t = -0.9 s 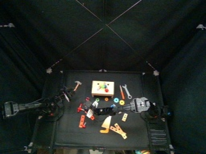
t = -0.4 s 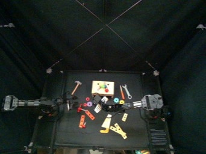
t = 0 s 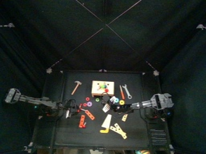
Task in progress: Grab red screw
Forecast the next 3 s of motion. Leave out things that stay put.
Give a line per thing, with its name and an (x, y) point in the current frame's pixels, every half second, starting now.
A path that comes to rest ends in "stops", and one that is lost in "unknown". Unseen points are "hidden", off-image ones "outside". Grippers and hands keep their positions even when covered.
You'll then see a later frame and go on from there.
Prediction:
red screw: (84, 125) (84, 125) (85, 126) (87, 126) (88, 125) (89, 125) (90, 125)
robot's left gripper: (79, 112) (81, 122) (82, 126) (83, 126) (84, 126) (88, 123) (89, 124)
robot's right gripper: (104, 103) (111, 103) (112, 103) (112, 103) stops

